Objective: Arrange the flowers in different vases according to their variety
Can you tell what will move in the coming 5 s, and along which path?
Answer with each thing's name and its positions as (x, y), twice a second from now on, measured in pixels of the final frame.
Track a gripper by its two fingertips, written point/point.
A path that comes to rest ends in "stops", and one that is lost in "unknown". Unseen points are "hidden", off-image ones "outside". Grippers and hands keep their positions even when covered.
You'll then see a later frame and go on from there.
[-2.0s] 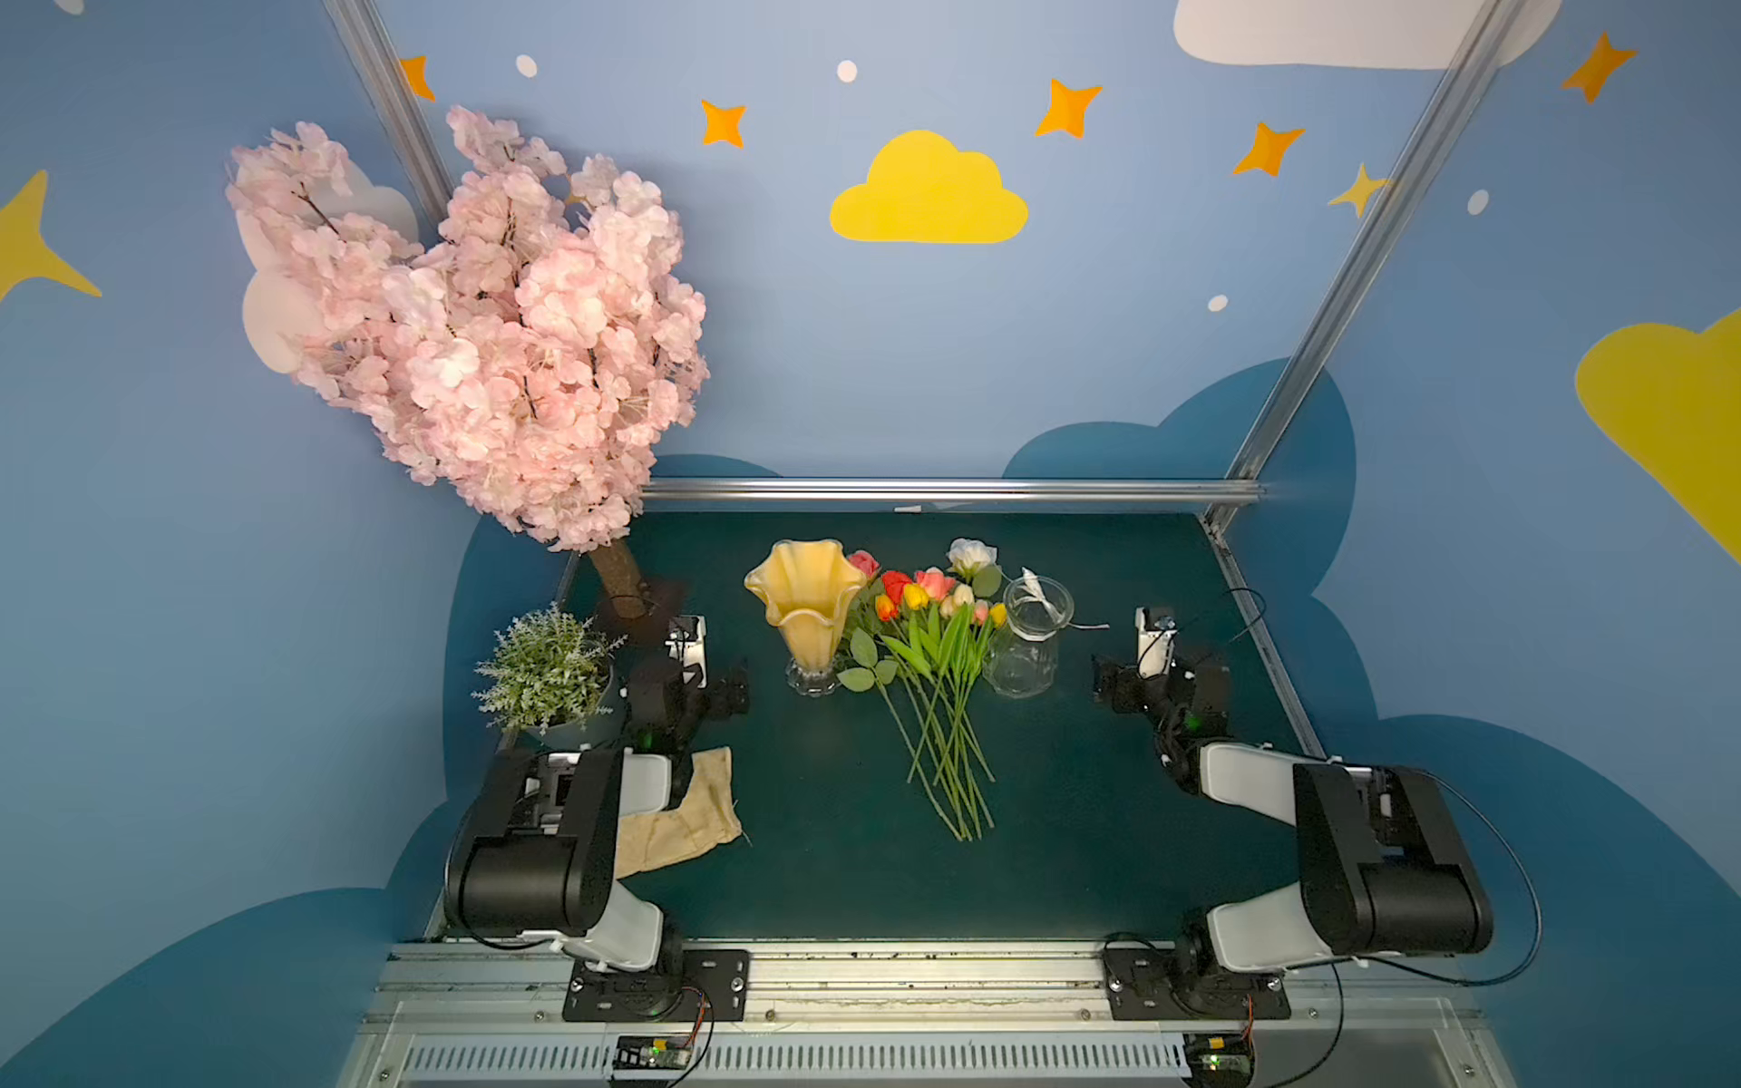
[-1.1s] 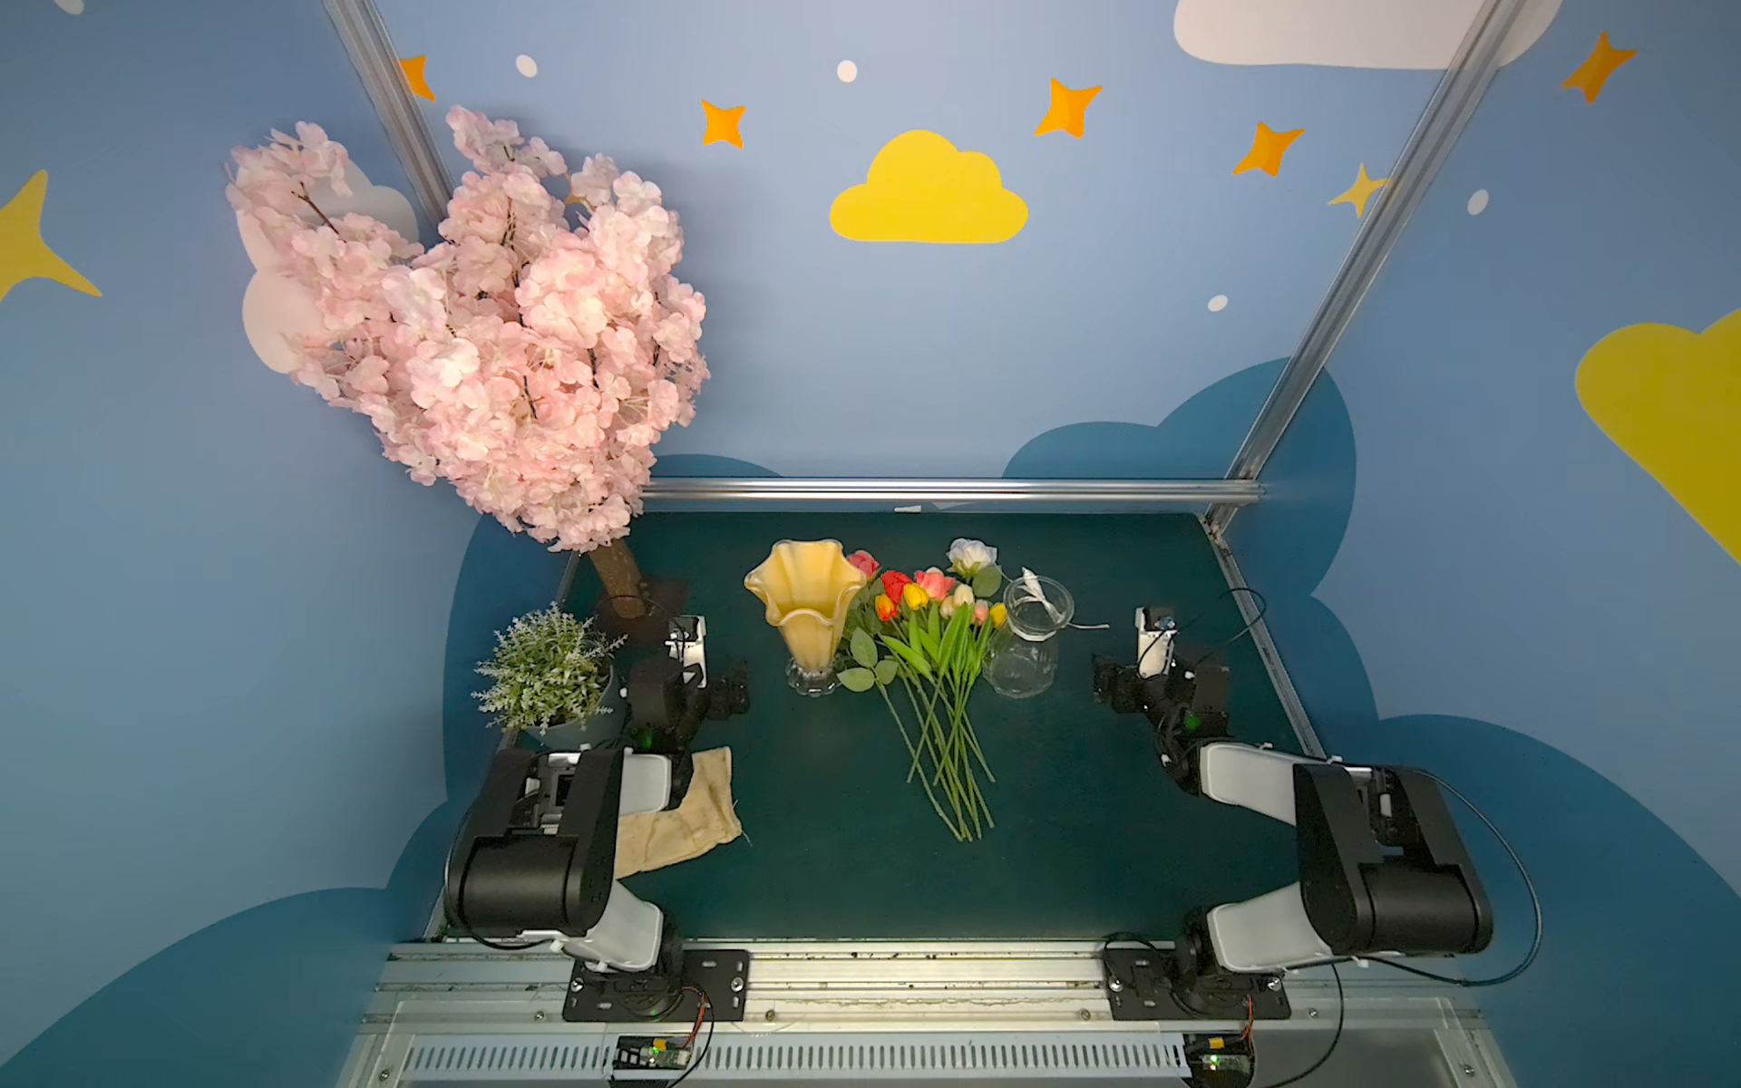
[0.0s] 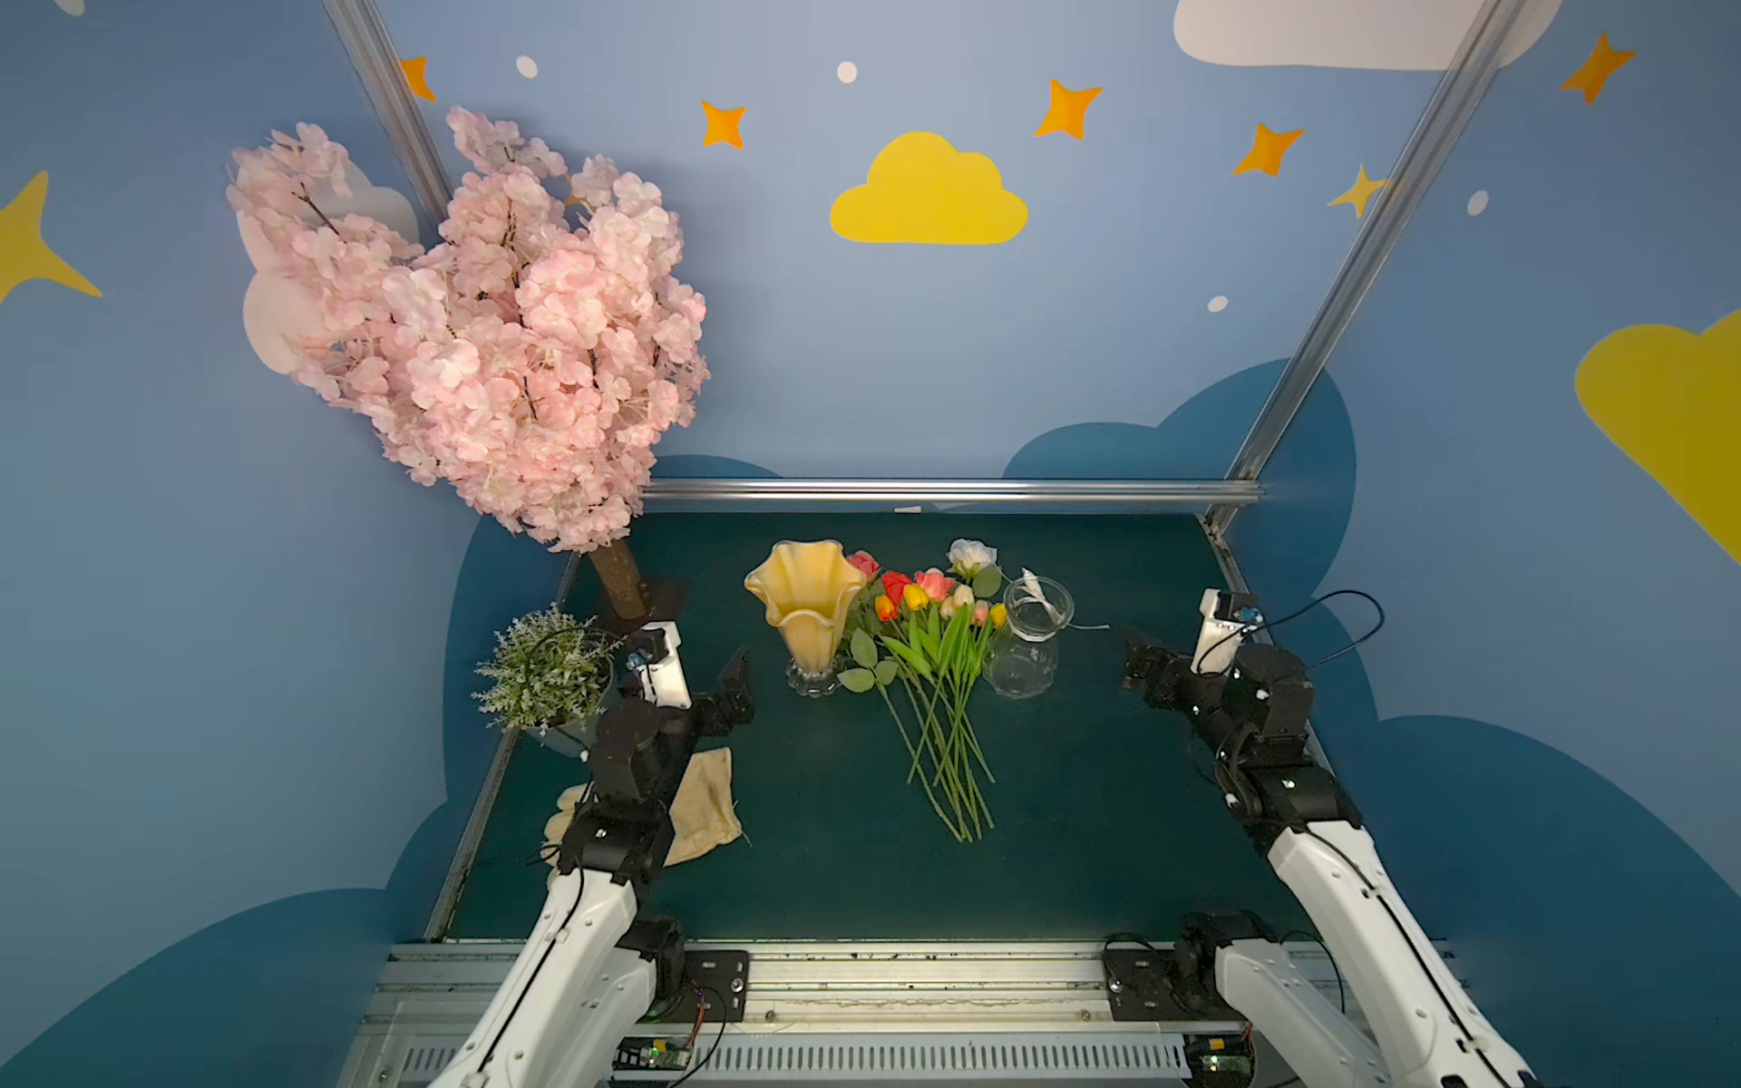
white tulip: (955, 680) (955, 680) (955, 680) (955, 680) (955, 680) (955, 680) (975, 576) (1069, 468) (1050, 490) (1032, 572) (1035, 574)
left gripper: (740, 650)/(751, 710) (743, 691)/(748, 753) (754, 694)/(762, 734) stops
right gripper: (1129, 639)/(1123, 685) (1094, 683)/(1102, 732) (996, 696)/(1015, 732) (941, 677)/(955, 710) (928, 688)/(952, 710) (941, 694)/(952, 699) (971, 621)/(977, 629) (1050, 585)/(1053, 596) (1034, 585)/(1036, 596) (1032, 620)/(1041, 646) (1042, 644)/(1060, 695)

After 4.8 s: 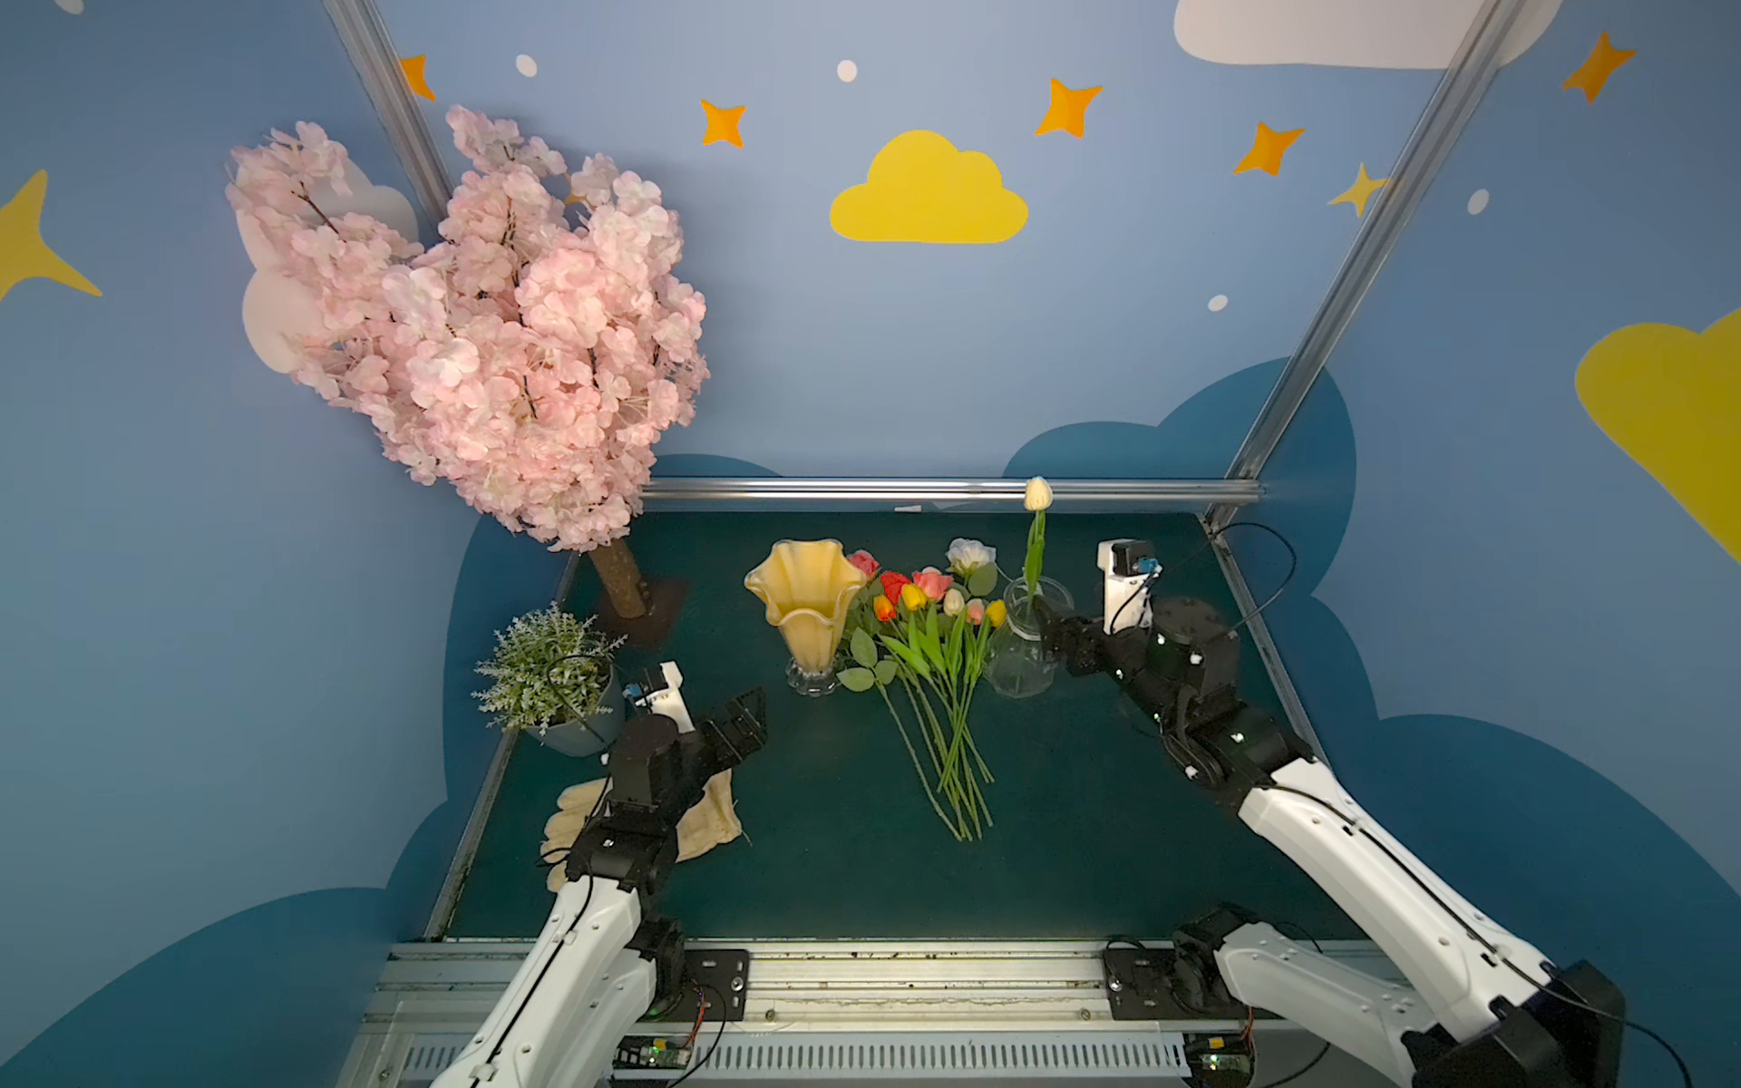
cream white rose: (879, 675) (879, 675) (879, 675) (879, 675) (879, 675) (879, 675) (885, 678) (885, 658) (865, 549) (845, 441) (824, 395)
left gripper: (759, 688)/(764, 732) (764, 688)/(767, 732) (827, 724)/(830, 762) (889, 759)/(892, 792) (933, 715)/(941, 748) (909, 713)/(930, 726) (913, 716)/(927, 723) (911, 702)/(919, 705) (883, 621)/(891, 626) (855, 541)/(863, 548) (829, 511)/(837, 527)
right gripper: (1036, 615)/(1055, 664) (1050, 688)/(1066, 743) (1060, 710)/(1075, 766) (1069, 732)/(1083, 789) stops

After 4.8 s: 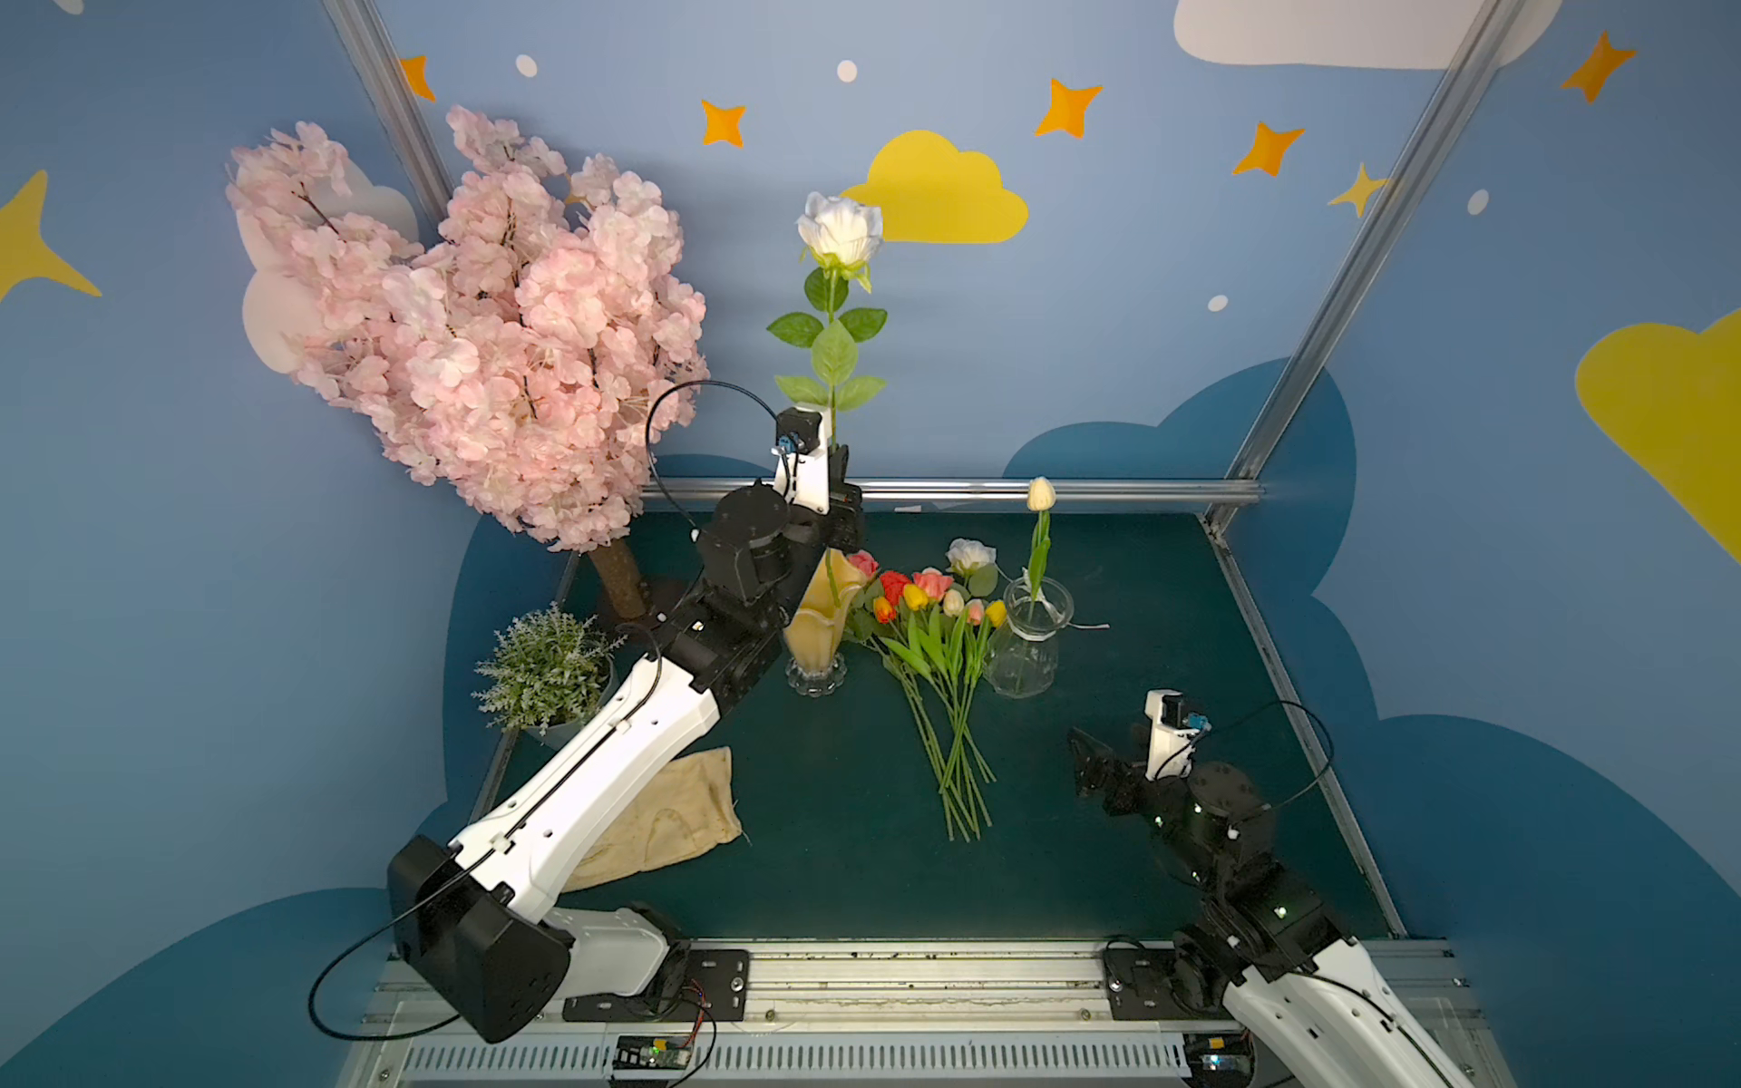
cream white rose: (832, 375) (811, 425) (790, 474) (772, 514) stops
left gripper: (838, 492)/(846, 500) (815, 539)/(824, 567) (791, 586)/(801, 633) (774, 629)/(784, 691) (781, 659)/(788, 719) (788, 689)/(792, 747) (792, 704)/(794, 762) stops
right gripper: (1069, 732)/(1083, 789) (1061, 733)/(1076, 790) (1054, 734)/(1069, 791) (1038, 732)/(1054, 788) (989, 718)/(1009, 768) (940, 705)/(963, 749) (900, 684)/(925, 723) (886, 666)/(912, 694) (882, 655)/(907, 675) (884, 664)/(911, 675) (895, 672)/(906, 675)

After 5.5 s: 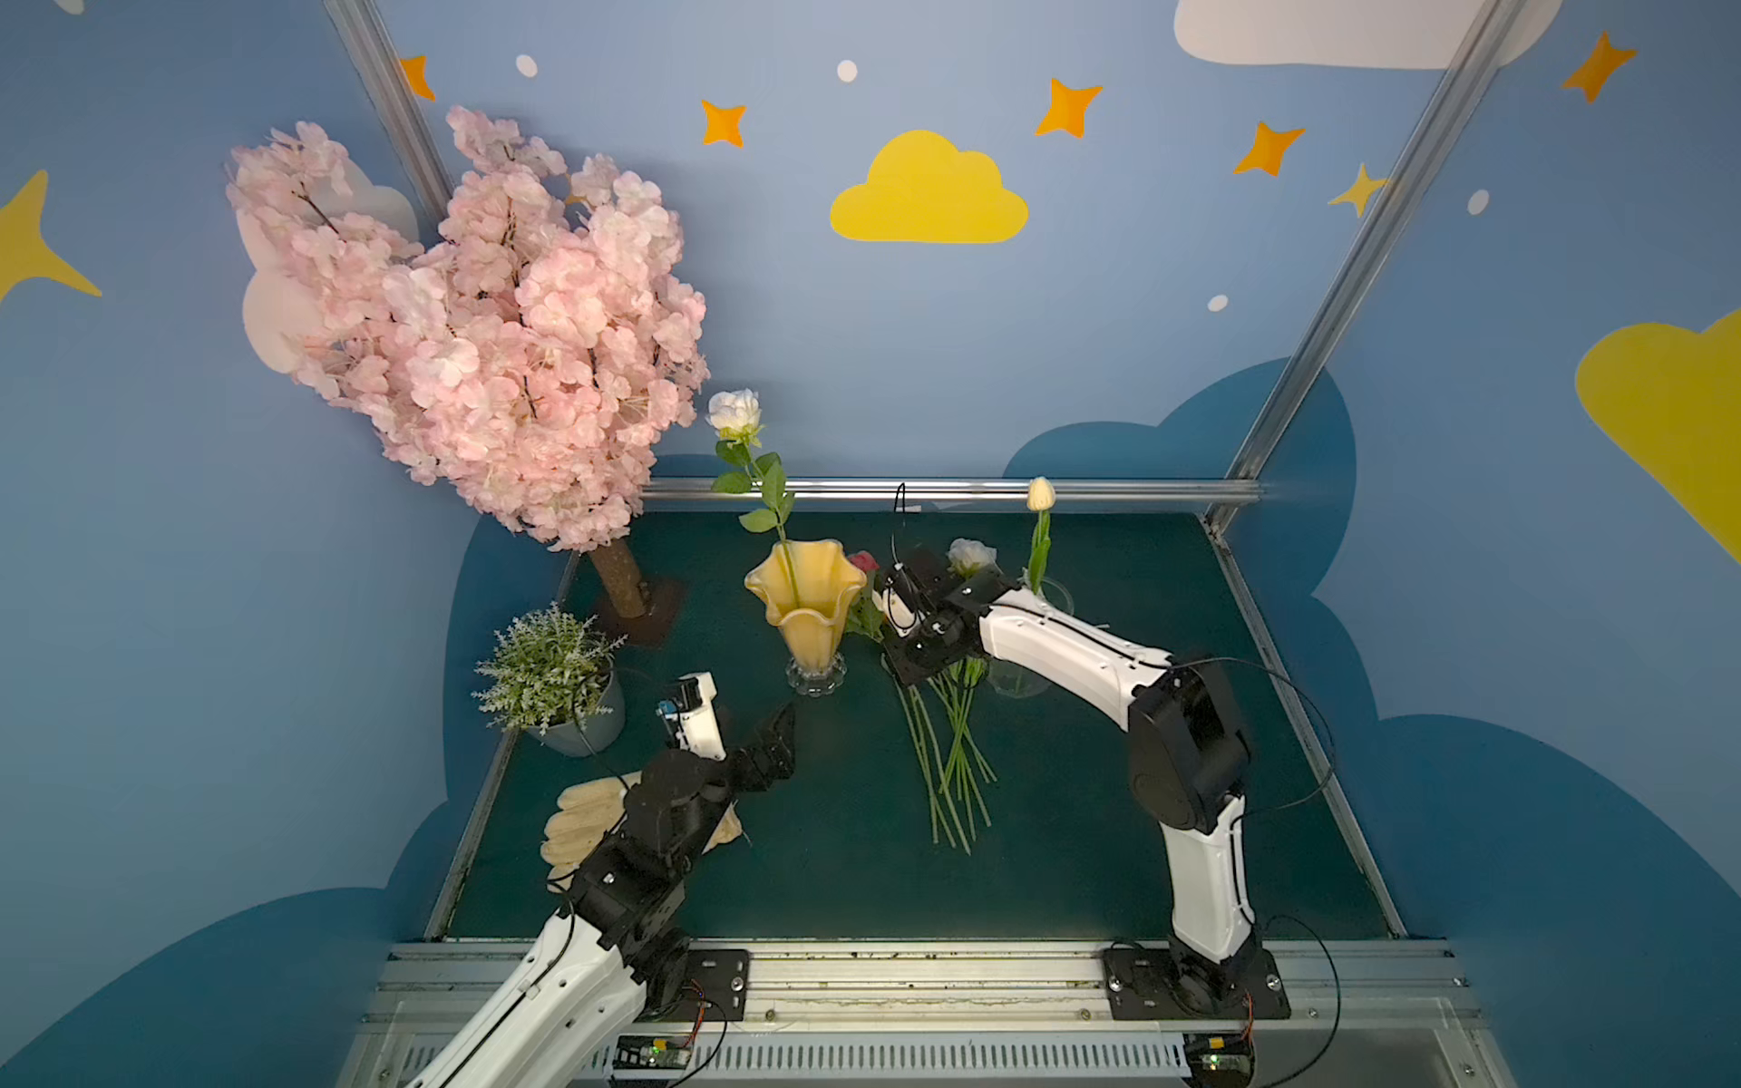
coral pink rose: (909, 664) (909, 596) (924, 469) (901, 336) (800, 305) (735, 446) (732, 463) (730, 480) stops
left gripper: (789, 704)/(792, 762) (786, 707)/(789, 767) (784, 707)/(787, 767) (778, 704)/(783, 767) (775, 704)/(781, 767) (778, 707)/(783, 767) (802, 714)/(800, 773) (826, 721)/(817, 778) (855, 727)/(841, 779) stops
right gripper: (906, 669)/(914, 672) (930, 636)/(939, 645) (939, 541)/(945, 549) (899, 432)/(905, 440) (811, 389)/(813, 397) (759, 498)/(770, 511) (830, 554)/(849, 585) (902, 611)/(929, 659) (990, 678)/(1017, 731) (1003, 720)/(1024, 763) (996, 738)/(1012, 768)

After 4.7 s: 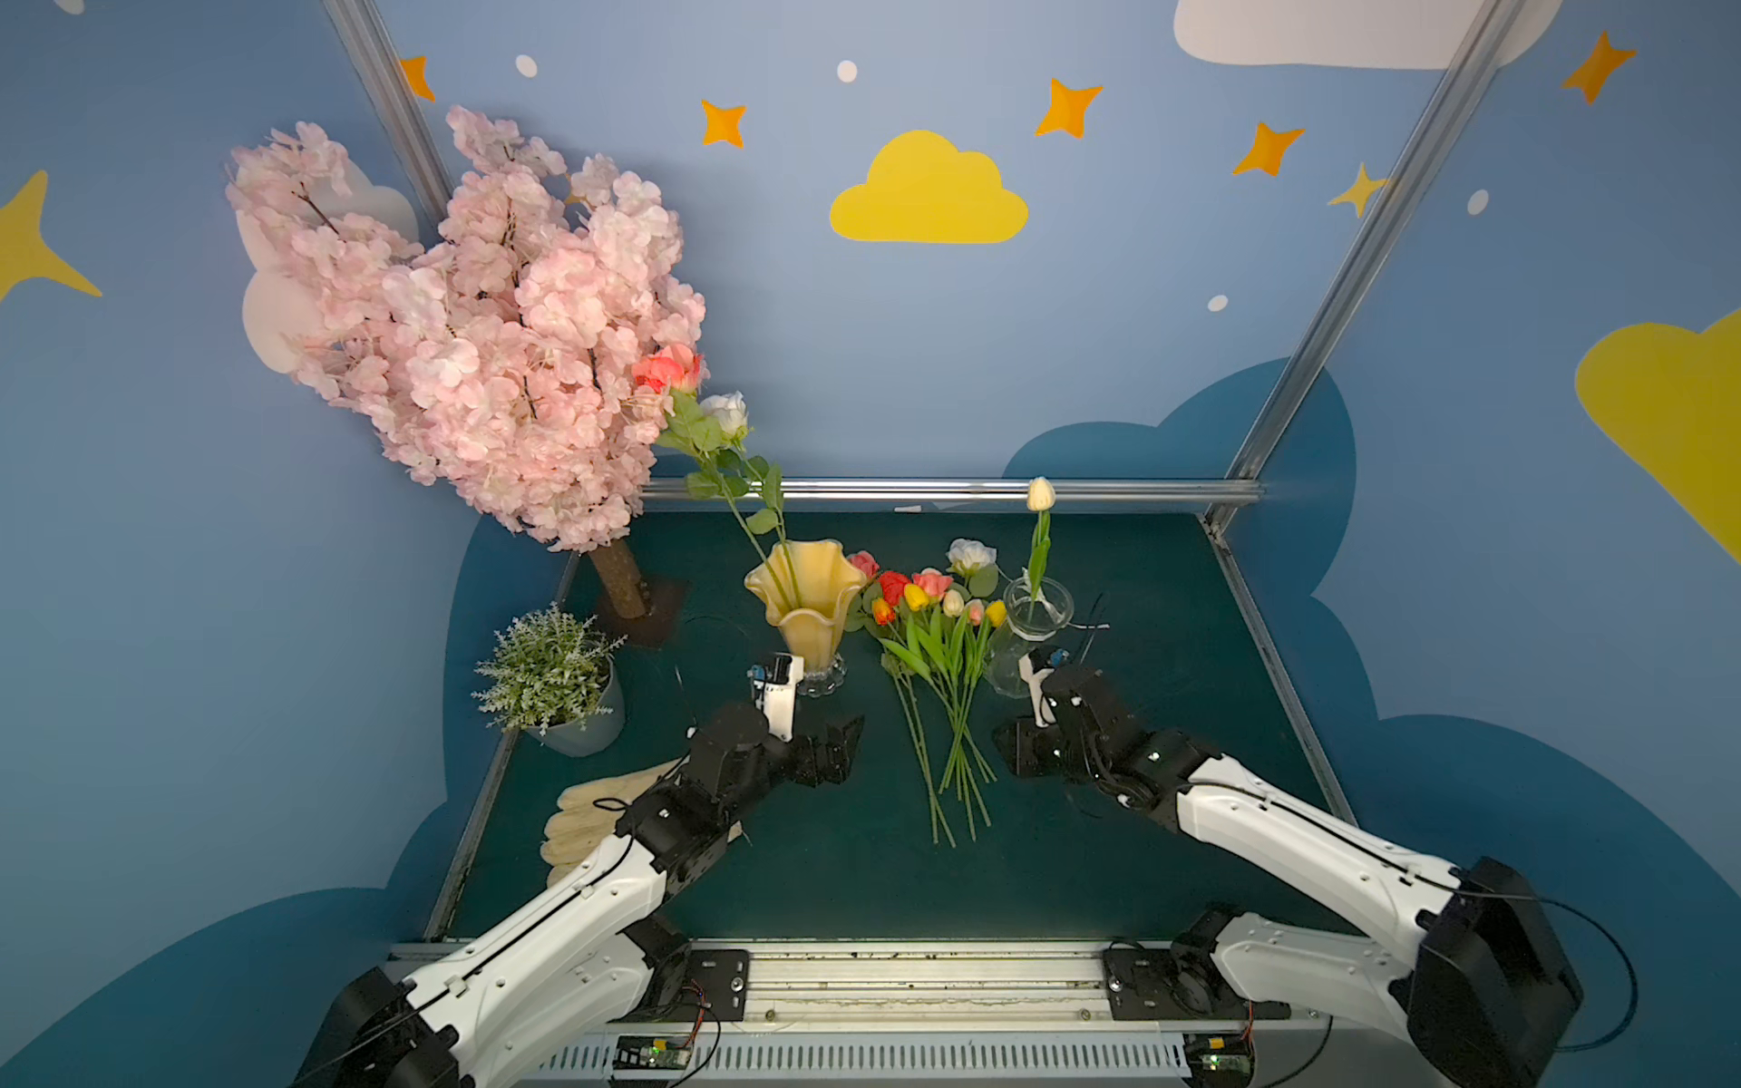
right gripper: (996, 734)/(1015, 770) (996, 741)/(1010, 766) (991, 745)/(1002, 763) (971, 739)/(982, 750) (944, 740)/(955, 745) (922, 746)/(933, 752) (930, 707)/(947, 715) (917, 685)/(939, 696) (917, 702)/(930, 707) (944, 702)/(958, 709) (961, 705)/(978, 713)

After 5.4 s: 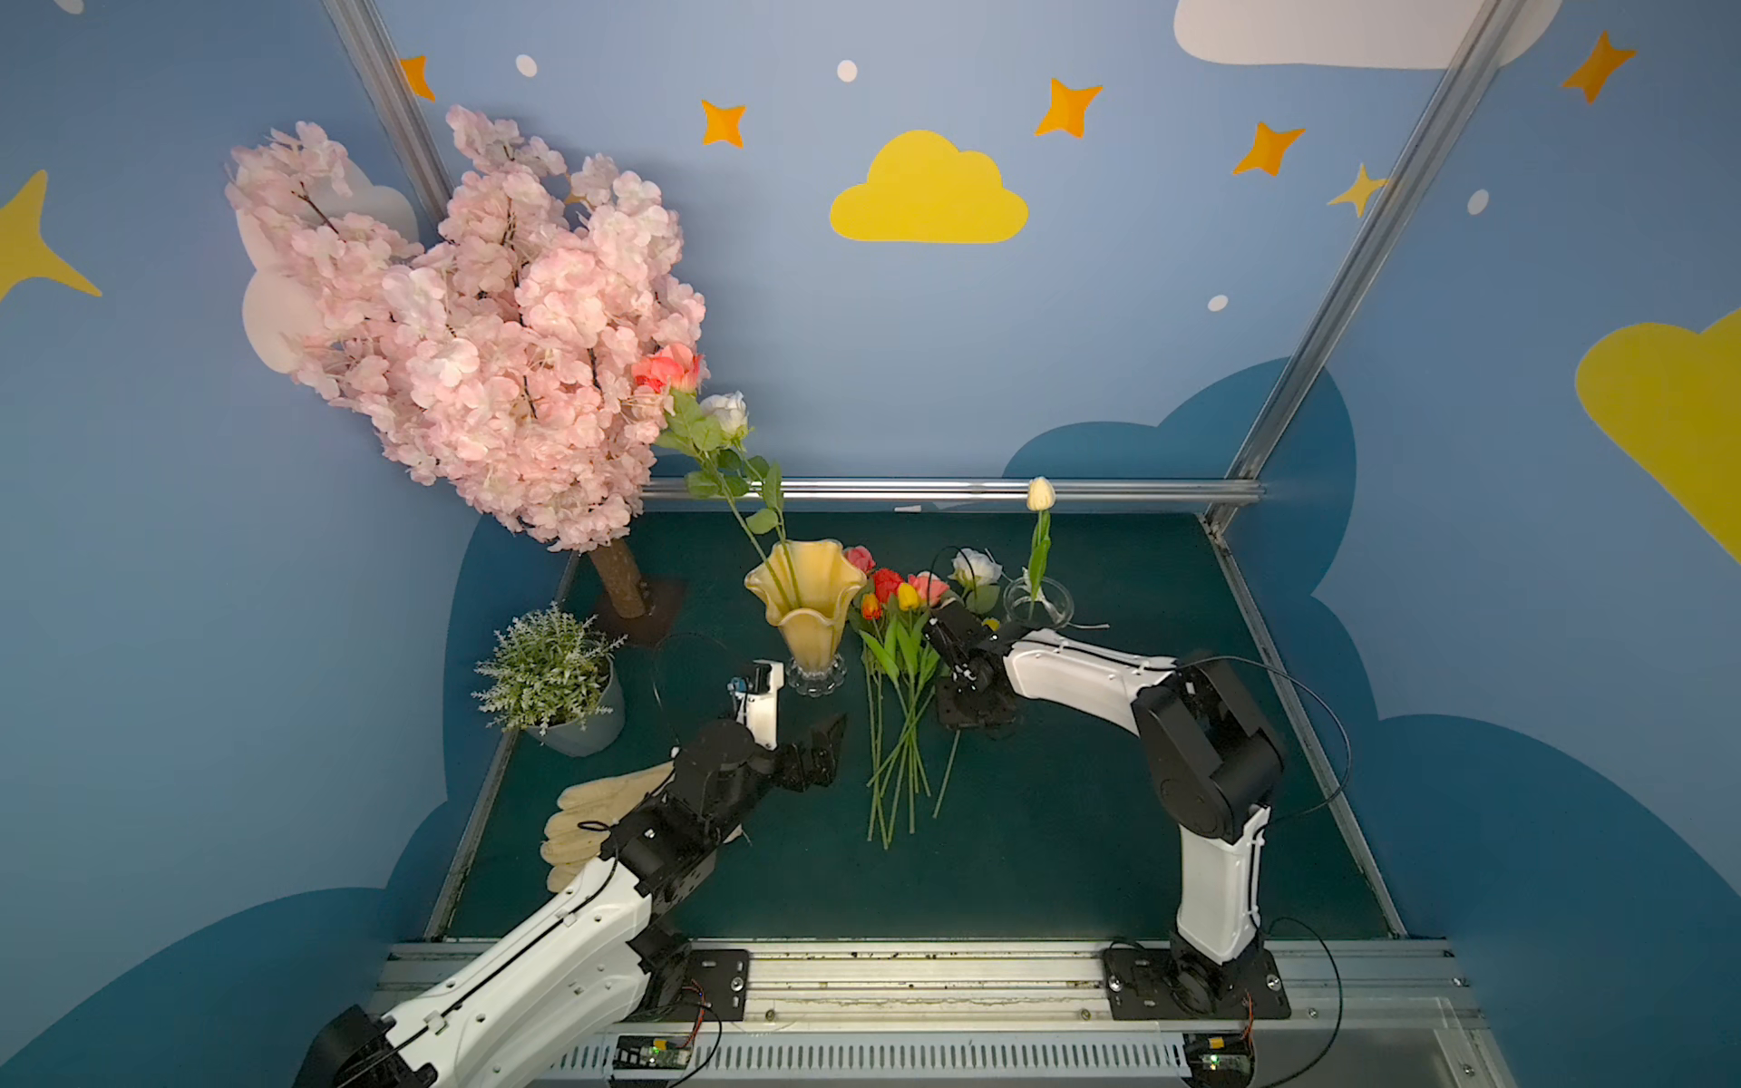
yellow tulip: (966, 699) (967, 695) (991, 640) (1071, 522) (1085, 480) (1059, 560) (1053, 575) stops
left gripper: (843, 718)/(830, 775) (843, 718)/(830, 775) (843, 718)/(830, 775) (845, 718)/(831, 775) (848, 718)/(834, 775) (858, 725)/(846, 777) (846, 721)/(838, 775) (828, 713)/(824, 770) (811, 702)/(811, 759) stops
right gripper: (941, 718)/(974, 726) (961, 720)/(970, 722) (988, 696)/(994, 702) (1045, 620)/(1051, 628) (1054, 575)/(1060, 583) (1047, 585)/(1055, 619) (1004, 636)/(1028, 683) (946, 684)/(983, 732) (887, 678)/(910, 711) (879, 688)/(905, 706) (887, 702)/(909, 710)

